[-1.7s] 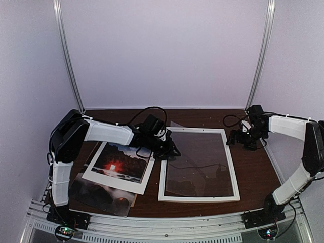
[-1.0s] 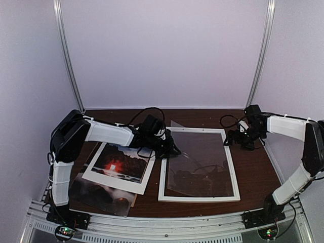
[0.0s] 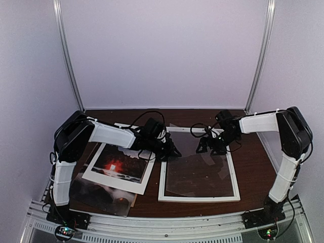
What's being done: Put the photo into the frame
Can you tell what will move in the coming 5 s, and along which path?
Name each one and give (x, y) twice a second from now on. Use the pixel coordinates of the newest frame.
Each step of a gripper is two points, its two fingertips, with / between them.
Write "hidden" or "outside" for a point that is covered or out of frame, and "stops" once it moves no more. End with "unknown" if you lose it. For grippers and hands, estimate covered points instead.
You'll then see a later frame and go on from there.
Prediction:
clear plastic pane: (198, 162) (198, 163) (197, 163) (197, 163) (197, 164) (197, 164) (197, 164) (197, 164) (198, 164) (202, 164) (205, 165)
white picture frame: (197, 164) (197, 164) (197, 164) (197, 164) (197, 164) (197, 164) (197, 164) (197, 164) (198, 164) (202, 164) (205, 165)
robot's left gripper: (178, 158)/(181, 156) (175, 160)/(180, 157) (171, 159)/(178, 156) (167, 161)/(175, 157) (164, 157)/(171, 154) (159, 153)/(167, 152) (159, 151)/(167, 152) (159, 155)/(166, 156) (163, 158)/(168, 159) (167, 159)/(172, 160) (169, 160)/(176, 161)
robot's right gripper: (197, 152)/(211, 155) (196, 152)/(210, 155) (196, 152)/(210, 155) (196, 152)/(210, 155) (196, 152)/(210, 155) (197, 153)/(210, 155) (199, 146)/(213, 148) (211, 146)/(227, 147) (219, 154)/(236, 154) (224, 158)/(237, 158) (227, 156)/(241, 156)

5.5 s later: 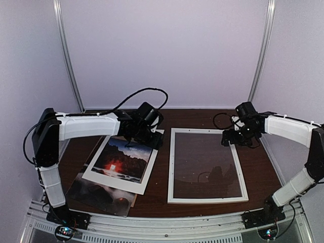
white mat border: (126, 156) (126, 156) (126, 156) (126, 156) (126, 155) (128, 153) (129, 152) (131, 153) (132, 154) stops
robot's left gripper: (151, 140)/(162, 144) (105, 135)/(117, 137) (91, 144)/(105, 145) (92, 153)/(105, 152) (97, 153)/(106, 152) (103, 155)/(110, 153) (106, 157)/(111, 156) (107, 158)/(110, 158) (106, 158)/(108, 157) stops
robot's right gripper: (221, 143)/(238, 143) (170, 147)/(187, 144) (140, 164)/(156, 161) (139, 166)/(155, 164) (139, 166)/(155, 164) (140, 165)/(156, 164) (141, 165)/(156, 163) (142, 164)/(158, 162) (146, 164)/(161, 161) (152, 161)/(168, 158) (154, 157)/(169, 156)

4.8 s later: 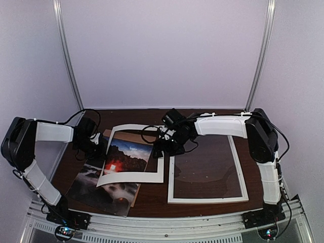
white mat border: (134, 153) (135, 153) (135, 153) (136, 151) (136, 151) (140, 151) (150, 150) (181, 152) (202, 158) (207, 162) (207, 161)
robot's left gripper: (105, 159)/(107, 158) (106, 159)/(108, 158) (107, 158)/(109, 158) (107, 158)/(109, 158) (107, 158)/(109, 158) (106, 159)/(110, 158) (100, 155)/(110, 152) (98, 146)/(111, 143) (103, 144)/(118, 142) (103, 143)/(119, 141) (104, 142)/(119, 140)
robot's right gripper: (154, 157)/(170, 155) (153, 154)/(166, 155) (155, 155)/(164, 156) (157, 151)/(163, 153) (156, 150)/(162, 151) (159, 149)/(161, 150) (164, 146)/(164, 146) (202, 142)/(202, 142) (233, 157)/(233, 157) (235, 158)/(235, 158) (234, 161)/(234, 161)

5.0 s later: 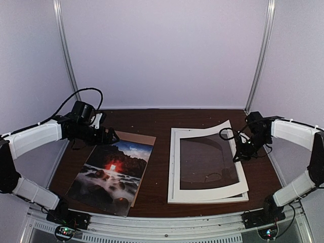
robot's left gripper: (104, 142)/(119, 140) (104, 141)/(119, 140) (103, 141)/(119, 140) (103, 141)/(119, 140) (103, 142)/(119, 140) (99, 141)/(116, 141) (96, 142)/(113, 143) stops
robot's right gripper: (234, 161)/(234, 161) (233, 161)/(233, 161) (232, 161)/(233, 161) (230, 161)/(234, 162) (230, 160)/(236, 162) (232, 160)/(241, 161) (229, 152)/(240, 153) (217, 132)/(228, 135) (213, 133)/(224, 136) (213, 134)/(225, 136) (211, 132)/(222, 134)

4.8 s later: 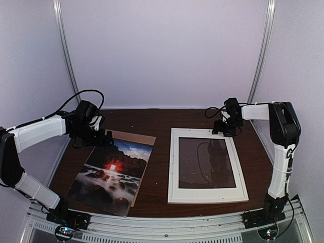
robot's left gripper: (96, 144)/(113, 144) (96, 144)/(114, 144) (96, 144)/(114, 144) (96, 144)/(113, 144) (92, 143)/(109, 143) (84, 148)/(99, 142) (85, 153)/(99, 145) (81, 161)/(95, 154) (78, 175)/(93, 169) (87, 177)/(101, 171) (112, 177)/(123, 174)
robot's right gripper: (212, 133)/(224, 135) (210, 131)/(221, 134) (210, 132)/(221, 134) (212, 127)/(225, 130) (204, 127)/(217, 129) (177, 139)/(190, 139) (148, 160)/(161, 160) (141, 163)/(154, 164) (140, 162)/(153, 164) (139, 163)/(152, 165) (144, 159)/(156, 161)

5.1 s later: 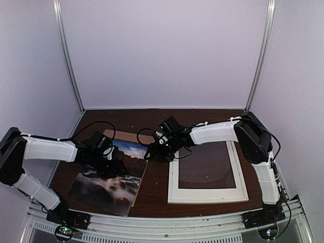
sunset seascape photo: (112, 173) (112, 173) (112, 173) (112, 173) (112, 173) (112, 173) (112, 173) (113, 173) (113, 173) (114, 173) (121, 171)
robot's left gripper: (117, 177)/(128, 174) (147, 179)/(158, 179) (98, 163)/(115, 163) (74, 175)/(93, 174) (70, 184)/(90, 182) (77, 185)/(94, 181) (74, 181)/(92, 176) (76, 177)/(93, 173) (76, 177)/(94, 174) (78, 177)/(93, 174) (85, 176)/(97, 172)
robot's right gripper: (146, 158)/(158, 160) (161, 154)/(173, 154) (157, 164)/(170, 163) (146, 181)/(159, 179) (147, 182)/(159, 179) (147, 180)/(159, 178) (146, 180)/(159, 178) (146, 180)/(159, 178) (146, 180)/(159, 178) (146, 179)/(159, 177) (146, 173)/(159, 173)

